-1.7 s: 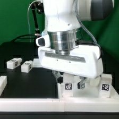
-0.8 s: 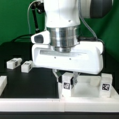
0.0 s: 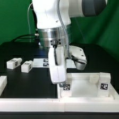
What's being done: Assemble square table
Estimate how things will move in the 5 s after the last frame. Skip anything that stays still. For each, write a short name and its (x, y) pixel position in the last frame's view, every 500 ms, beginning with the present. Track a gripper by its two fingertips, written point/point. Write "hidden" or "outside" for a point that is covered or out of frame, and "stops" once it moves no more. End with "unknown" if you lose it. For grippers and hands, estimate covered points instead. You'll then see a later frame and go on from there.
gripper: (63, 80)/(63, 85) (65, 80)/(62, 84) (67, 78)/(61, 86) (76, 71)/(70, 81) (81, 68)/(76, 78) (85, 66)/(83, 76) (85, 68)/(83, 76) (83, 73)/(82, 80) (72, 72)/(77, 79) (71, 73)/(77, 79) (78, 75)/(82, 81)

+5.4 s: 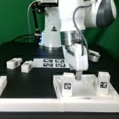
white square tabletop: (81, 88) (80, 88) (78, 88) (78, 88) (78, 88) (77, 88) (75, 86) (71, 84) (68, 81) (64, 78) (60, 76)
white table leg with tags: (68, 85) (66, 84) (65, 84) (64, 84) (63, 84) (62, 84) (66, 82) (73, 78) (77, 74) (78, 68) (80, 63)
white table leg with tags: (103, 83) (102, 83) (100, 83) (100, 83) (99, 83) (98, 83) (97, 80) (95, 74) (88, 69) (75, 65) (62, 60)
gripper: (74, 75)/(79, 80) (73, 75)/(78, 79) (66, 72)/(69, 78) (69, 76)/(72, 82) (70, 78)/(70, 80) (70, 79)/(70, 79) (70, 79)/(70, 79) (56, 76)/(57, 77) (52, 76)/(53, 76) (49, 77)/(50, 77) (46, 78)/(47, 78)

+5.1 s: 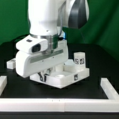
white square tabletop: (60, 75) (61, 79) (67, 85) (76, 86) (84, 87) (85, 88) stops
white table leg with tags: (80, 62) (81, 65) hidden hidden hidden hidden hidden hidden hidden (96, 72) (96, 72)
white table leg with tags: (59, 59) hidden (47, 68) (55, 69) (63, 70) (65, 71) stops
gripper: (44, 80)/(46, 79) (52, 86)/(53, 85) (66, 91)/(66, 90) (70, 94)/(70, 93) (90, 96)/(89, 95) (89, 99)/(88, 97) (90, 103)/(86, 94) (90, 103)/(86, 94) (68, 84)/(67, 76) (62, 81)/(66, 74) (38, 71)/(51, 68)

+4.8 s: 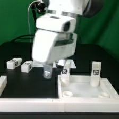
white table leg with tags: (27, 66) (27, 66) (27, 66) (27, 66) (27, 66) (27, 66) (27, 66) (27, 66) (27, 65) (28, 64) (28, 62)
gripper: (49, 77)/(59, 72) (33, 78)/(49, 75) (21, 73)/(41, 72) (16, 67)/(36, 68) (10, 64)/(28, 64) (13, 61)/(29, 62) (18, 64)/(33, 65) (19, 65)/(33, 67) (22, 66)/(34, 67) (25, 66)/(32, 67) (25, 61)/(31, 62)

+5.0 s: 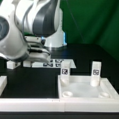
white table leg with tags: (28, 62) (34, 58) (44, 55) (61, 54) (75, 56) (86, 61) (96, 67) (103, 73) (108, 78) (107, 80) (106, 82)
gripper: (25, 61)/(31, 62) (23, 58)/(30, 58) (36, 48)/(45, 49) (33, 49)/(43, 49) (76, 52)/(86, 52) (83, 57)/(93, 57) (94, 61)/(104, 61) (103, 65)/(113, 65) (102, 72)/(112, 72) (103, 73)/(112, 73) (102, 75)/(112, 75)

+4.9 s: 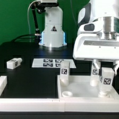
white table leg with tags: (107, 81) (106, 83) (105, 83) (104, 83) (104, 83) (105, 83) (105, 83) (105, 83) (105, 84) (105, 85) (106, 85)
gripper: (102, 74)/(112, 75) (102, 77)/(111, 77) (97, 77)/(116, 78) (96, 76)/(117, 78) (93, 73)/(114, 74) (91, 75)/(112, 78) (95, 77)/(117, 80) (101, 78)/(111, 80) (101, 79)/(109, 82) (102, 79)/(105, 82) (100, 77)/(115, 83)

